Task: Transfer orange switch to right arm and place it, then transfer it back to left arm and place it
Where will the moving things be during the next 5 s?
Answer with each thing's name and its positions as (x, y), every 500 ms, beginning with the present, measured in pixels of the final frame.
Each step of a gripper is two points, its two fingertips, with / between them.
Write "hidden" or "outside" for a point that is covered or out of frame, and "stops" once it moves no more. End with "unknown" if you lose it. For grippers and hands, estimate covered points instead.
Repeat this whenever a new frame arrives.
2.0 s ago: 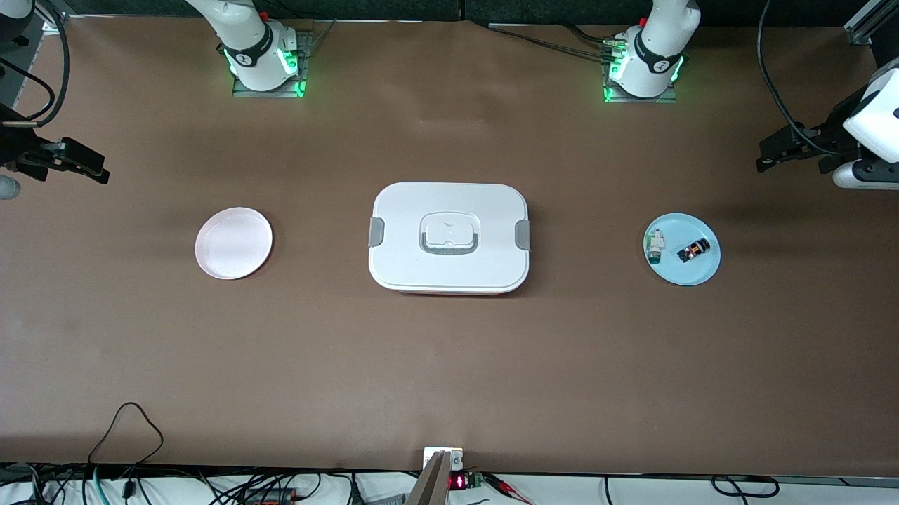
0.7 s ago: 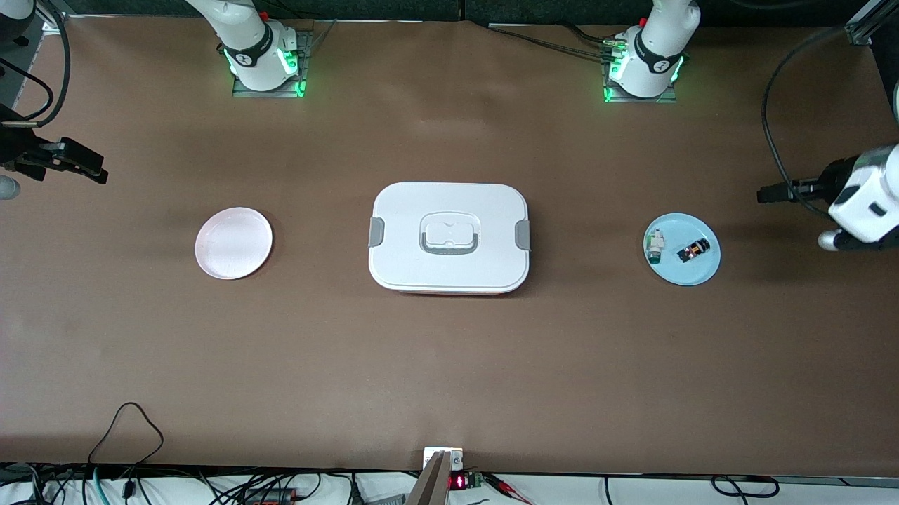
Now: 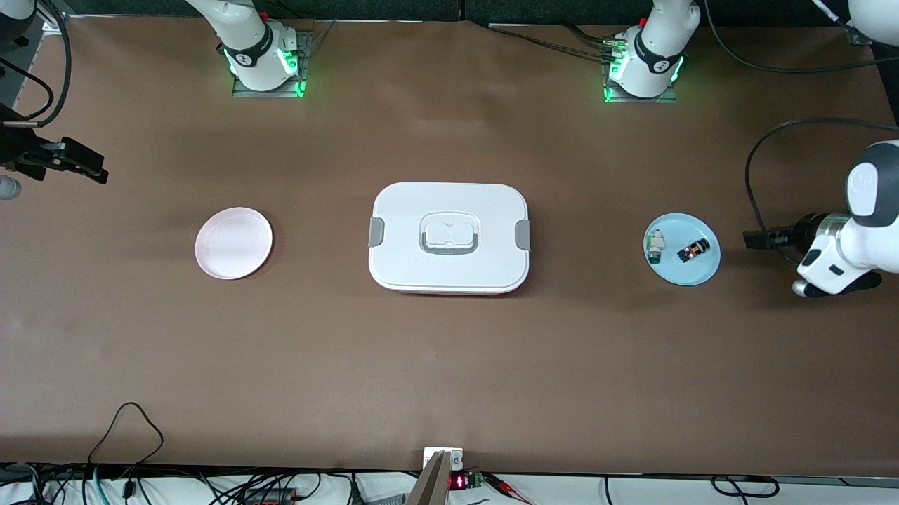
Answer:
orange switch: (692, 250) (692, 250) (692, 250) (692, 250) (692, 250) (692, 250) (693, 249) (698, 247) (693, 232) (672, 173) (576, 124)
robot's left gripper: (746, 237)/(789, 228) (722, 259)/(760, 244) (702, 265)/(735, 247) (685, 262)/(716, 245) (679, 256)/(710, 240) (677, 254)/(708, 240) (679, 252)/(703, 242) (686, 248)/(712, 239) (684, 230)/(716, 223) (669, 172)/(705, 165) (562, 99)/(596, 82)
robot's right gripper: (45, 175)/(102, 178) (46, 175)/(102, 179) (63, 185)/(117, 188) (67, 182)/(122, 184) (94, 178)/(147, 177) (141, 185)/(184, 180) (180, 194)/(212, 187) (221, 205)/(243, 197) (262, 213)/(268, 204) (291, 209)/(287, 197) (330, 207)/(322, 196)

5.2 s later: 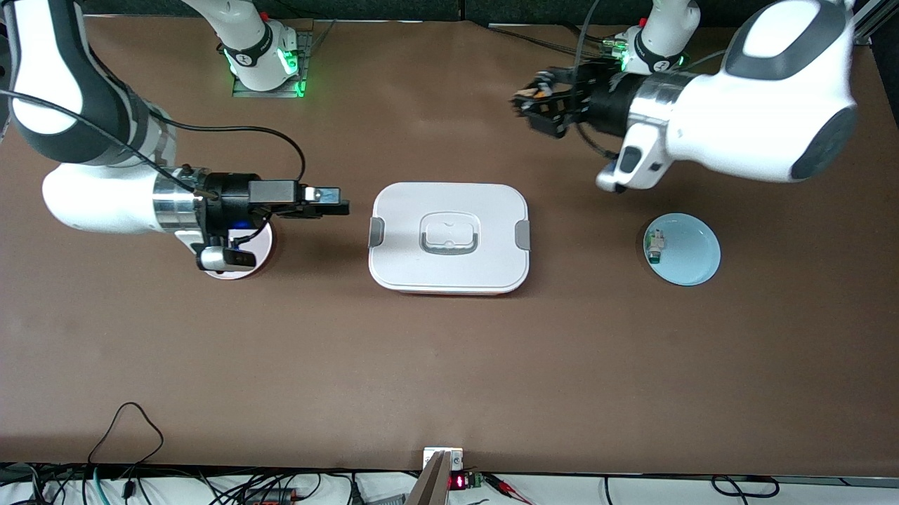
orange switch: (527, 101) (459, 126) (422, 157) (397, 165) (396, 170) (395, 170) (395, 170) (395, 169) (387, 171) (357, 184) (309, 202)
robot's left gripper: (514, 100)/(544, 75) (444, 139)/(466, 102) (412, 175)/(426, 132) (387, 181)/(398, 137) (388, 185)/(399, 141) (388, 186)/(399, 142) (388, 186)/(399, 142) (389, 187)/(400, 141) (393, 195)/(407, 137) (400, 190)/(418, 135) (440, 168)/(475, 139)
robot's right gripper: (349, 207)/(341, 196) (376, 205)/(372, 193) (380, 205)/(376, 185) (396, 180)/(391, 152) (398, 185)/(394, 157) (403, 181)/(401, 160) (406, 176)/(404, 162) (406, 176)/(404, 162) (405, 176)/(403, 162) (369, 193)/(367, 179) (315, 209)/(316, 196)

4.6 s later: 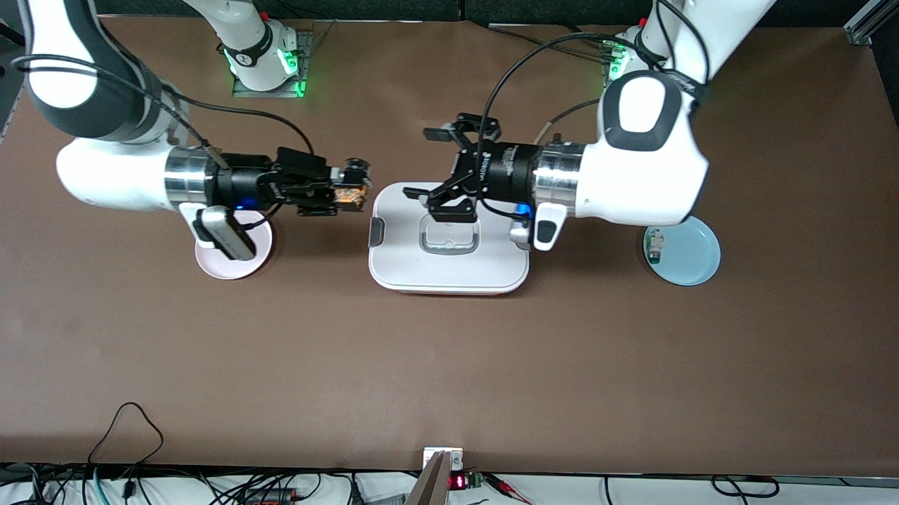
orange switch: (351, 187) (304, 204) (258, 220) (228, 236) (212, 248) hidden hidden hidden (237, 234) stops
robot's left gripper: (405, 189)/(424, 136) (444, 164)/(481, 139) (501, 153)/(552, 153) (566, 153)/(620, 154) (643, 150)/(700, 150) (724, 164)/(778, 154) (735, 163)/(788, 164) (732, 153)/(788, 155) stops
robot's right gripper: (364, 194)/(362, 181) (311, 210)/(314, 197) (257, 224)/(267, 210) (210, 247)/(220, 231) (205, 258)/(211, 242) (210, 259)/(214, 244) (231, 250)/(233, 235) (235, 247)/(238, 233) (232, 249)/(236, 229) (202, 269)/(216, 234) (188, 275)/(214, 239)

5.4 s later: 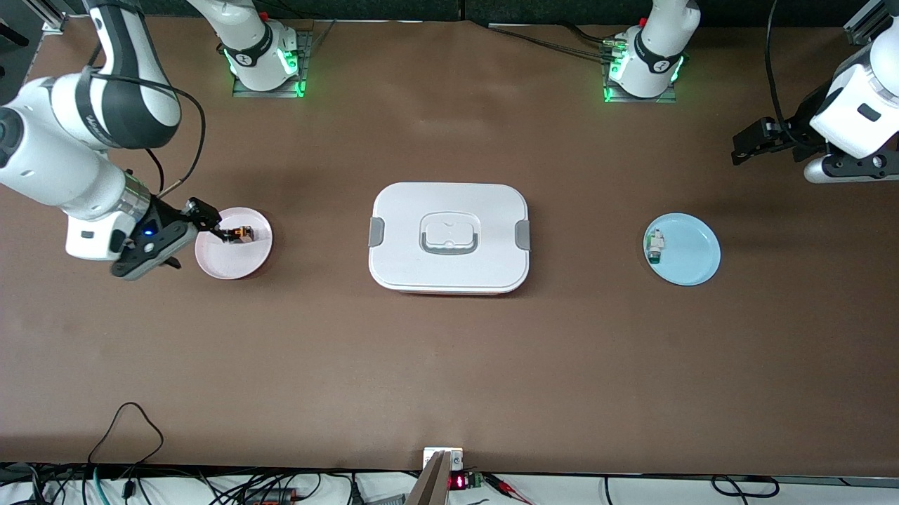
robot's right gripper: (178, 263)/(217, 236) (188, 218)/(233, 212) (43, 196)/(94, 206) (26, 196)/(78, 205) (49, 182)/(100, 187) (50, 175)/(103, 179) (45, 176)/(99, 180) (43, 174)/(98, 178) (45, 170)/(99, 174) (56, 175)/(110, 177) (92, 193)/(142, 195)

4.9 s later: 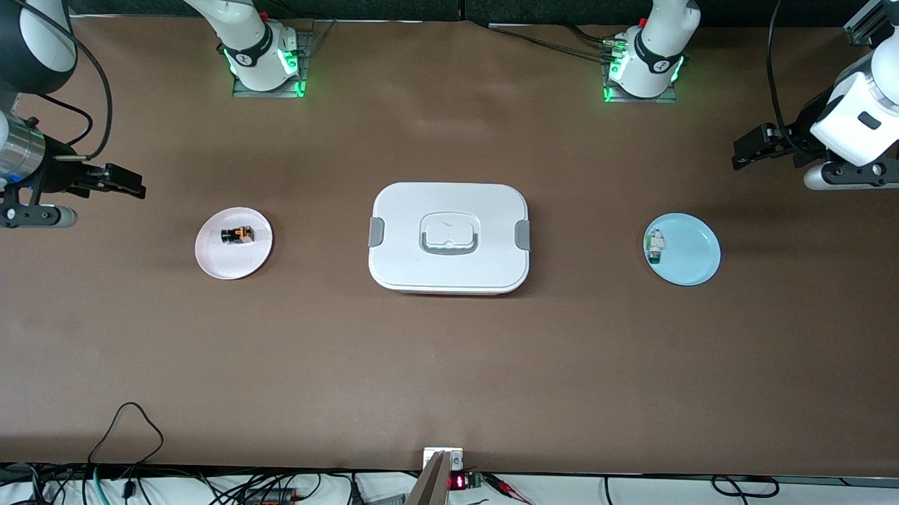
robot's right gripper: (89, 192)/(140, 193) (114, 211)/(162, 212) (148, 241)/(193, 240) (177, 256)/(218, 255) (204, 251)/(243, 247) (207, 247)/(246, 242) (207, 246)/(245, 240) (212, 241)/(249, 234) stops

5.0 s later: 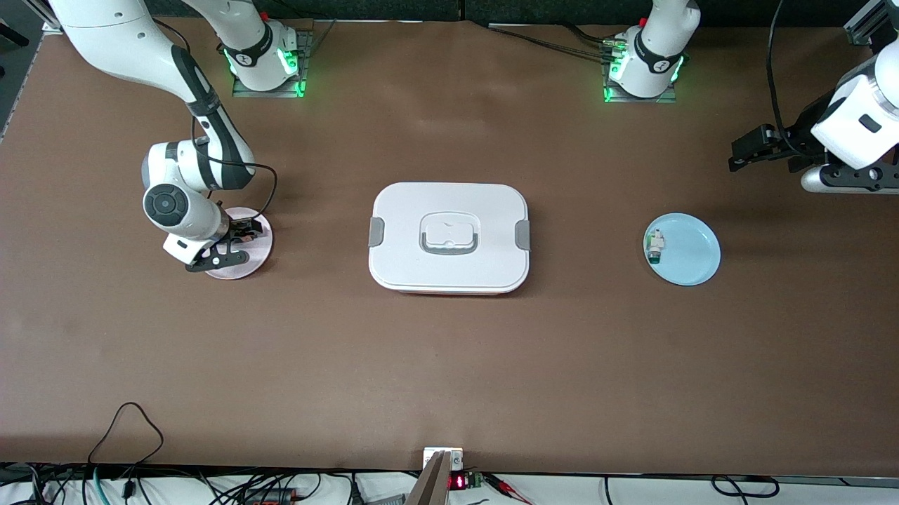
orange switch: (237, 234) (237, 234) (237, 234) (237, 241) (234, 255) (251, 251) (314, 225) (353, 212) (381, 217) (417, 212) (475, 196)
robot's left gripper: (731, 166)/(786, 168) (731, 166)/(786, 168) (731, 166)/(786, 168) (732, 166)/(787, 168) (732, 166)/(787, 168) (731, 166)/(786, 168) (731, 166)/(786, 168) (730, 163)/(784, 164) (693, 134)/(740, 142) (637, 139)/(652, 149) (602, 168)/(607, 173)
robot's right gripper: (215, 241)/(251, 234) (215, 243)/(250, 237) (221, 243)/(248, 239) (223, 251)/(252, 246) (209, 267)/(242, 259) (232, 265)/(266, 249) (308, 246)/(333, 214) (358, 235)/(370, 193) (392, 238)/(397, 196) (425, 237)/(430, 193) (485, 221)/(494, 176)

